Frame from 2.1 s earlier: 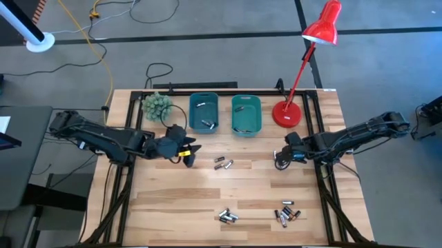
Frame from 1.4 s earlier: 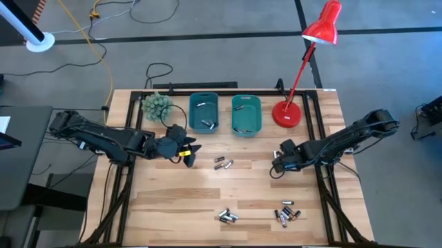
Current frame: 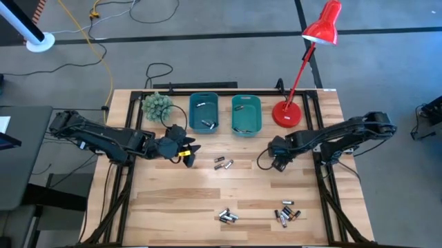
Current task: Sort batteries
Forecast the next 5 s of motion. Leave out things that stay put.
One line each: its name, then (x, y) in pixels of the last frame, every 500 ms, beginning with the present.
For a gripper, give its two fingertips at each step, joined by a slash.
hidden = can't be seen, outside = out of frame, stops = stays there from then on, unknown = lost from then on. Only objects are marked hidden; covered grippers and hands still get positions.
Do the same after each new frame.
silver battery: hidden hidden (254, 157) (250, 157) (245, 158) (241, 158) (239, 158) stops
robot's left gripper: (196, 139)/(201, 145) (196, 139)/(201, 145) (192, 131)/(197, 139) (195, 129)/(198, 136) (187, 125)/(190, 132) (186, 122)/(189, 129) (185, 121)/(189, 128) (185, 122)/(189, 128) (186, 122)/(189, 128) (189, 119)/(192, 125) (190, 117)/(193, 124)
robot's right gripper: (281, 158)/(285, 152) (283, 155)/(283, 154) (291, 144)/(291, 144) (262, 118)/(263, 118) (245, 118)/(246, 118) (242, 121)/(244, 119) (242, 115)/(246, 112) (257, 106)/(261, 103) (279, 121)/(285, 119) (277, 153)/(285, 151) (275, 157)/(282, 156)

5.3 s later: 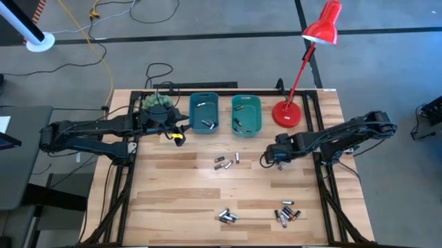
robot's left gripper: (190, 117)/(193, 124) (190, 117)/(193, 124) (190, 117)/(193, 124) (190, 117)/(193, 124) (190, 117)/(193, 124) (188, 116)/(191, 123) (186, 116)/(189, 123) (184, 117)/(188, 124) (185, 117)/(188, 124) (186, 120)/(189, 127) (195, 126)/(198, 133)
robot's right gripper: (275, 158)/(282, 157) (278, 160)/(285, 159) (282, 156)/(284, 156) (284, 152)/(284, 151) (285, 139)/(286, 139) (261, 116)/(262, 116) (245, 114)/(245, 113) (241, 118)/(243, 117) (241, 115)/(245, 113) (259, 112)/(263, 110) (279, 135)/(283, 134)

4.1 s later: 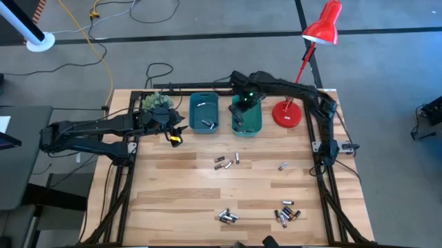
robot's left gripper: (185, 118)/(188, 125) (187, 119)/(190, 127) (199, 129)/(202, 136) (215, 144)/(217, 151) (219, 154)/(222, 160) (219, 156)/(220, 160) (220, 156)/(221, 158) (225, 131)/(225, 133) (241, 106)/(241, 107) (247, 113)/(247, 115) (247, 111)/(248, 114)
robot's right gripper: (241, 112)/(245, 109) (265, 116)/(270, 113) (280, 141)/(285, 139) (284, 159)/(288, 157) (285, 164)/(289, 162) (285, 164)/(289, 162) (286, 164)/(289, 161) (285, 160)/(289, 158) (283, 154)/(287, 152) stops

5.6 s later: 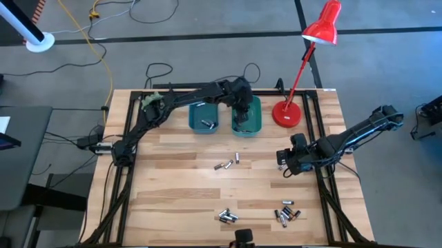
robot's left gripper: (247, 105)/(248, 110) (240, 102)/(242, 107) (235, 125)/(236, 128) (221, 142)/(223, 146) (231, 150)/(234, 156) (230, 155)/(232, 161) (230, 157)/(233, 162) (230, 158)/(232, 164) (237, 155)/(238, 161) (239, 154)/(234, 158) (241, 153)/(236, 157)

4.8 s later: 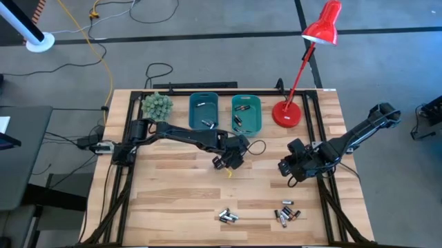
robot's left gripper: (241, 154)/(236, 158) (239, 156)/(234, 160) (236, 157)/(233, 159) (234, 157)/(232, 158) (239, 152)/(238, 153) (236, 130)/(235, 131) (208, 109)/(208, 110) (205, 109)/(205, 110) (202, 109)/(203, 111) (204, 106)/(206, 110) (217, 105)/(219, 107)
robot's right gripper: (281, 161)/(285, 158) (281, 160)/(285, 158) (281, 160)/(285, 158) (281, 159)/(285, 157) (281, 159)/(285, 157) (281, 159)/(285, 157) (281, 159)/(285, 156) (281, 152)/(285, 150) stops

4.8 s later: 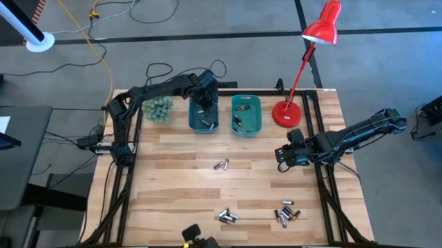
robot's left gripper: (209, 103)/(210, 106) (227, 118)/(229, 122) (218, 148)/(220, 151) (213, 156)/(215, 159) (216, 153)/(219, 159) (217, 161)/(220, 166) (215, 167)/(216, 168) (214, 151)/(215, 152) (233, 117)/(233, 118) (244, 114)/(245, 115) (246, 111)/(248, 116)

